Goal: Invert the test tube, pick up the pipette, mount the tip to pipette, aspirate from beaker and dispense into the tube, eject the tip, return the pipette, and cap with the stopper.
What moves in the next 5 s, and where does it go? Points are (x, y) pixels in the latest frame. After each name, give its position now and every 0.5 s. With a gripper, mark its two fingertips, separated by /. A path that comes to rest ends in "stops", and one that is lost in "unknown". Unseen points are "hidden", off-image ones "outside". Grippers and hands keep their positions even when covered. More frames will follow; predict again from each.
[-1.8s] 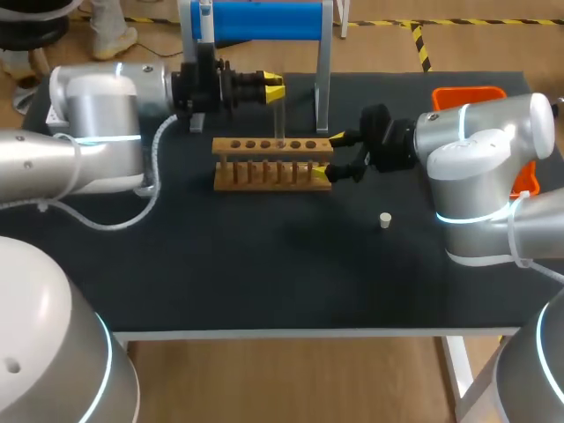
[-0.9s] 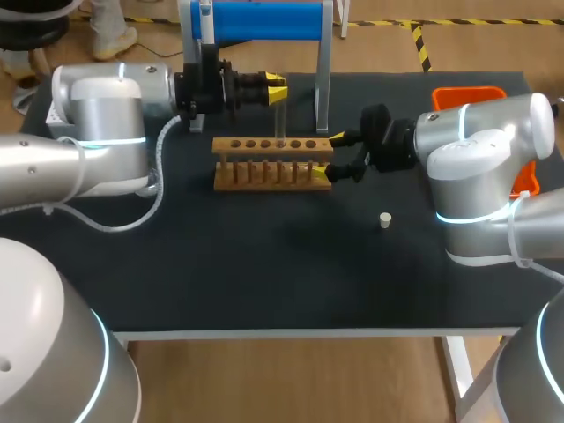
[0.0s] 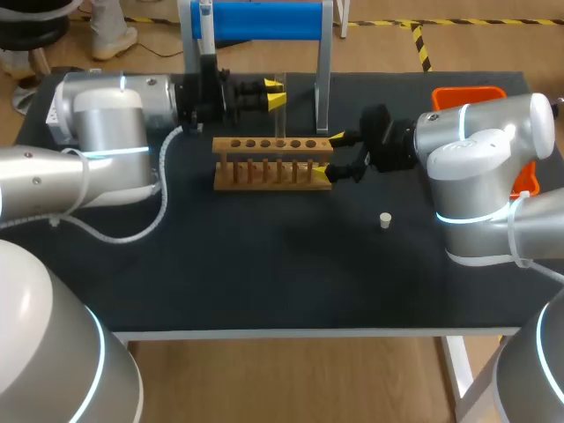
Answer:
clear glass test tube: (280, 115) (280, 118) (279, 120) (279, 123) (279, 125) (279, 127) (280, 129) (280, 131) stops
robot's left gripper: (285, 88)/(286, 94) (284, 91)/(286, 98) (284, 93)/(285, 100) (283, 96)/(284, 102) (282, 98)/(284, 104) (282, 100)/(284, 106) (283, 103)/(285, 109) (283, 106)/(285, 112) (284, 107)/(286, 113) (278, 95)/(285, 121) (237, 78)/(246, 105)

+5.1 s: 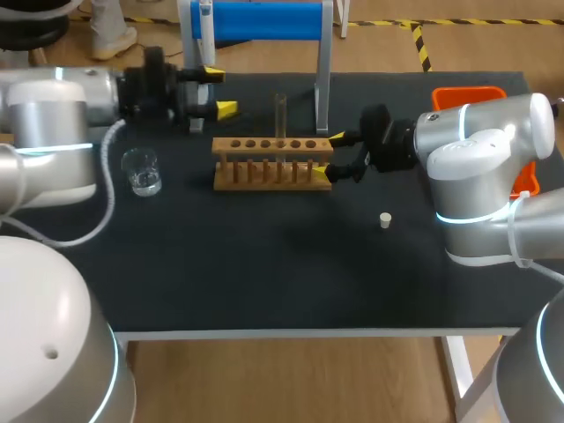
robot's left gripper: (224, 76)/(234, 102) (191, 77)/(206, 102) (165, 78)/(185, 100) (72, 88)/(100, 101) (60, 90)/(92, 99) (70, 96)/(104, 101) (72, 96)/(105, 100) (73, 95)/(98, 97) (76, 94)/(96, 95) stops

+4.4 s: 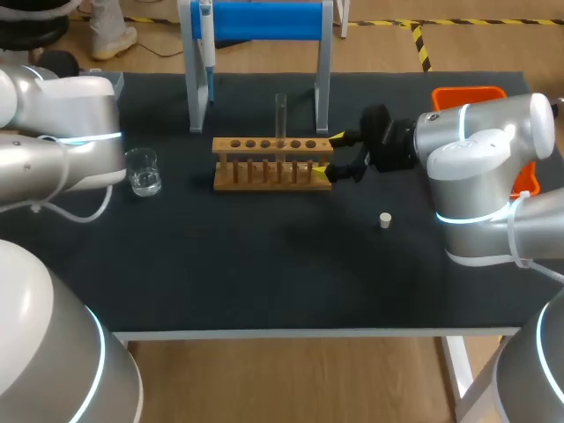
robot's left gripper: (79, 93)/(92, 95) (78, 94)/(92, 95) (79, 93)/(93, 95) (78, 93)/(92, 95) (78, 93)/(91, 94) (83, 94)/(88, 95) (85, 94)/(87, 94) (81, 85)/(84, 86) (77, 67)/(79, 68) (106, 44)/(109, 45) (100, 46)/(103, 47)

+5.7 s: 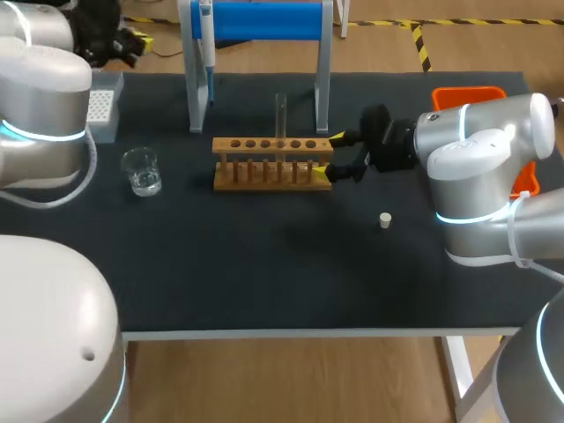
translucent pipette tip: (150, 56) (200, 79) (209, 80) (243, 95) (278, 109) (280, 123) stops
robot's left gripper: (148, 39)/(150, 41) (204, 65)/(205, 67) (202, 62)/(203, 64) (247, 73)/(248, 75) (282, 97)/(283, 99) (285, 112)/(286, 114) stops
robot's right gripper: (312, 172)/(326, 145) (312, 172)/(326, 145) (312, 172)/(326, 145) (312, 172)/(326, 145) (312, 172)/(326, 145) (312, 172)/(326, 145) (312, 172)/(326, 145) (311, 167)/(324, 141) (334, 151)/(334, 121) (335, 151)/(324, 117) (310, 144)/(299, 112)

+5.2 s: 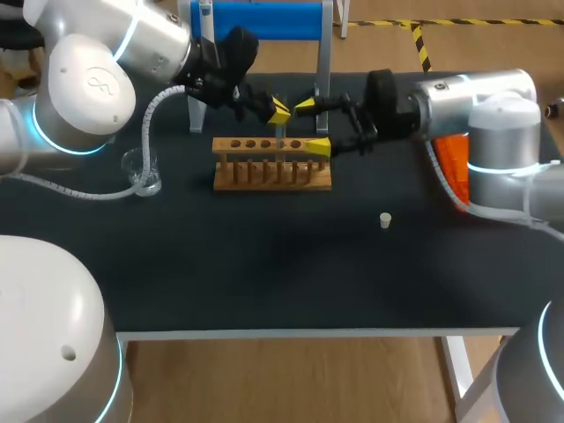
translucent pipette tip: (280, 126) (280, 126) (280, 126) (280, 126) (280, 126) (283, 125) (313, 115) (383, 98) (433, 117) (443, 150) (442, 160)
robot's left gripper: (287, 114)/(288, 116) (287, 114)/(288, 116) (287, 114)/(288, 116) (287, 114)/(288, 116) (287, 114)/(288, 116) (287, 113)/(288, 117) (284, 103)/(292, 128) stops
robot's right gripper: (303, 145)/(292, 114) (284, 147)/(274, 116) (275, 146)/(267, 116) (269, 138)/(265, 123) (266, 136)/(264, 124) (265, 130)/(265, 128) (294, 119)/(294, 117) (366, 100)/(365, 98) (423, 118)/(422, 116) (429, 158)/(428, 156) (429, 163)/(428, 161)

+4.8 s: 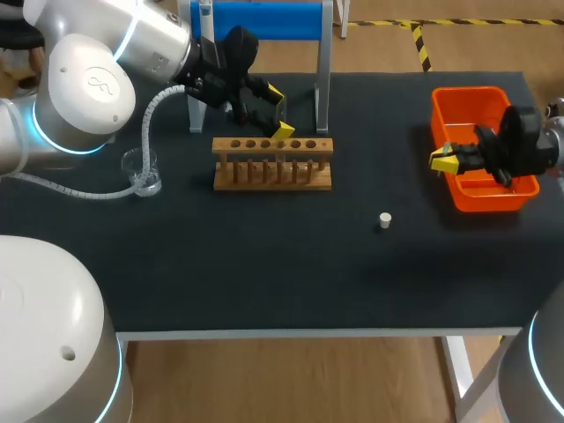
robot's left gripper: (283, 101)/(292, 130) (283, 101)/(292, 130) (240, 92)/(257, 117) (186, 73)/(217, 91) (184, 76)/(223, 87) (185, 77)/(226, 88) (177, 61)/(218, 71) (184, 55)/(225, 62) (190, 46)/(232, 52) (192, 35)/(234, 39) (191, 27)/(231, 30)

